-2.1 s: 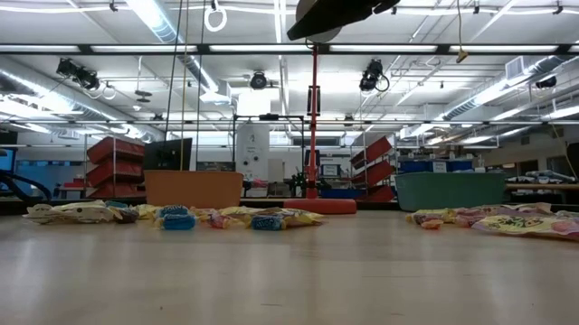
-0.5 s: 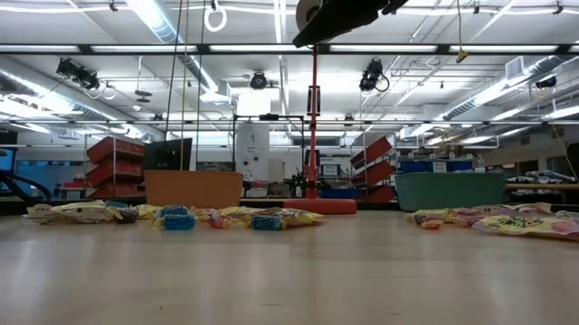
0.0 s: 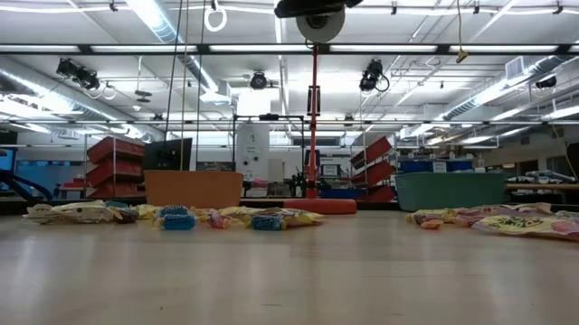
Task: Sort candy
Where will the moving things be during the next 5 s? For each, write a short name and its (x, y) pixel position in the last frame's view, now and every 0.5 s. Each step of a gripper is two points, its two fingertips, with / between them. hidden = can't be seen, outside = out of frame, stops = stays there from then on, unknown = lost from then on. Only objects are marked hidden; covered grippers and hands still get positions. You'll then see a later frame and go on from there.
cream candy packet: (71, 213) (71, 213) (71, 213) (71, 213) (71, 213) (71, 213) (71, 213) (69, 213) (71, 211) (27, 103) hidden
robot's left gripper: outside (82, 64)/(76, 64) (53, 140)/(49, 140) (86, 164)/(83, 166) (82, 173)/(79, 176) (81, 194)/(79, 200) (77, 206)/(72, 214) (75, 209)/(72, 213) (79, 209)/(79, 209) (63, 128)/(63, 128) outside
robot's right gripper: (279, 10)/(278, 14) (268, 42)/(267, 44) (297, 71)/(295, 72) (351, 40)/(347, 43) (360, 17)/(356, 22) (361, 14)/(357, 19) (360, 14)/(356, 19) (359, 13)/(355, 18) (359, 13)/(356, 18) (360, 13)/(355, 18) (360, 22)/(356, 27)

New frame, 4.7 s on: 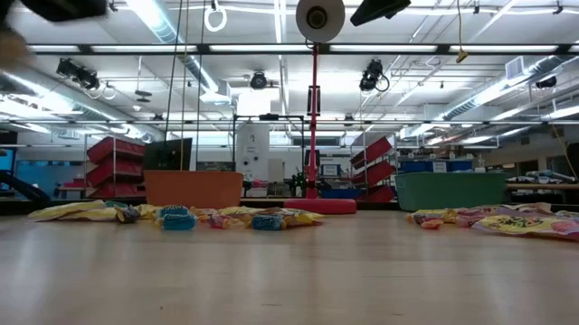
robot's left gripper: outside outside outside outside outside outside outside outside outside (273, 2)/(270, 0) (255, 103)/(250, 102)
robot's right gripper: (362, 16)/(358, 21) (354, 39)/(350, 42) (348, 57)/(344, 60) (344, 53)/(340, 56) (343, 52)/(339, 55) (343, 52)/(339, 55) (372, 37)/(368, 41) (443, 59)/(437, 63) (474, 56)/(466, 60) (473, 73)/(469, 73) (476, 68)/(472, 68)

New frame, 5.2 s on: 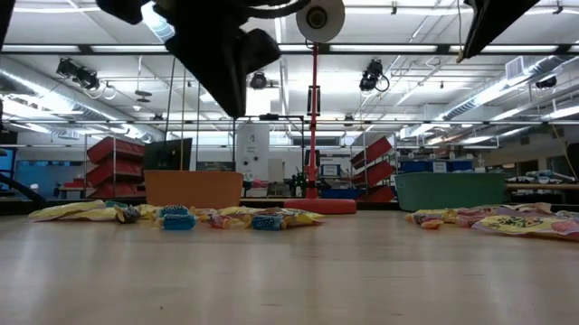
cream candy packet with red logo: (508, 210) (508, 210) (508, 210) (508, 210) (513, 209) (513, 209) (502, 201) (425, 107) (372, 31) (358, 8) (353, 3)
robot's left gripper: (238, 114)/(235, 113) (215, 52)/(214, 50) (217, 83)/(215, 82) (230, 87)/(229, 86) (236, 81)/(234, 79) (238, 78)/(236, 76) (239, 76)/(238, 74) (248, 48)/(247, 46) (273, 5)/(272, 2) (281, 1)/outside (304, 7)/outside
robot's right gripper: (474, 54)/(471, 55) (487, 92)/(485, 94) (509, 165)/(508, 167) (513, 195)/(516, 199) (522, 223)/(526, 222) (522, 214)/(524, 215) (515, 209)/(515, 209) (433, 111)/(433, 111) (379, 13)/(379, 13) (359, 4)/(359, 4) outside

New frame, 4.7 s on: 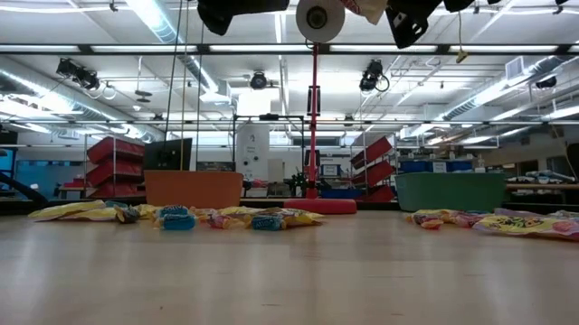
robot's left gripper: (286, 4)/outside outside outside outside outside outside outside outside outside outside outside
robot's right gripper: outside outside outside outside outside/(365, 1) outside/(387, 1) stops

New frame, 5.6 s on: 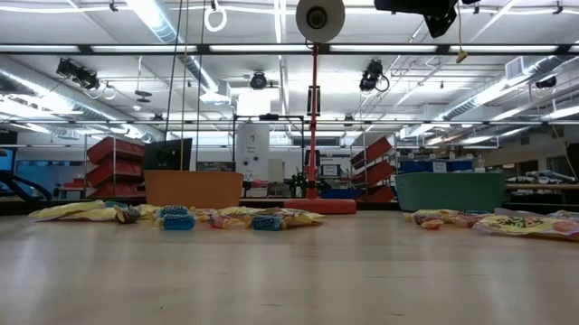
robot's left gripper: outside outside (193, 68)/(193, 68) (210, 115)/(208, 116) (249, 108)/(246, 107) (267, 115)/(264, 113) (251, 88)/(250, 87) (220, 88)/(218, 87) (216, 105)/(215, 104) (217, 107)/(216, 106) (217, 110)/(217, 109)
robot's right gripper: outside/(378, 5) (370, 13)/(369, 18) (334, 88)/(335, 90) (329, 103)/(330, 105) (332, 93)/(333, 95) (375, 120)/(376, 121) (437, 139)/(437, 140) (417, 128)/(417, 129) (343, 85)/(343, 86) (375, 116)/(375, 116) (414, 137)/(411, 137)

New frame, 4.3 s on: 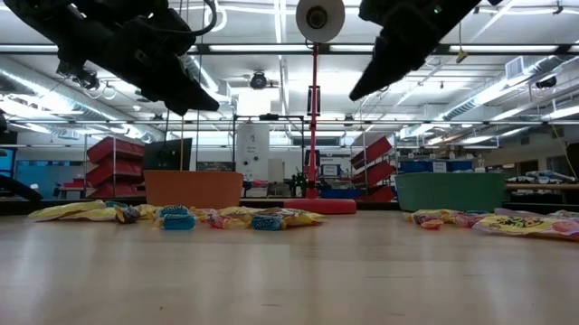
small pink wrapped candy: (427, 218) (427, 218) (427, 218) (427, 218) (428, 218) (427, 218) (414, 207) (384, 175) (369, 131) (406, 121) hidden
robot's left gripper: (217, 107)/(216, 106) (217, 110)/(217, 109) (221, 103)/(221, 102) (222, 102)/(221, 101) (224, 99)/(223, 98) stops
robot's right gripper: (354, 99)/(354, 100) (400, 127)/(398, 127) (430, 172)/(426, 171) (420, 187)/(417, 187) (428, 227)/(426, 224) (421, 226)/(420, 224) (419, 224)/(418, 222) (371, 175)/(372, 175) (367, 122)/(370, 123) (405, 121)/(408, 121) (428, 158)/(432, 158)

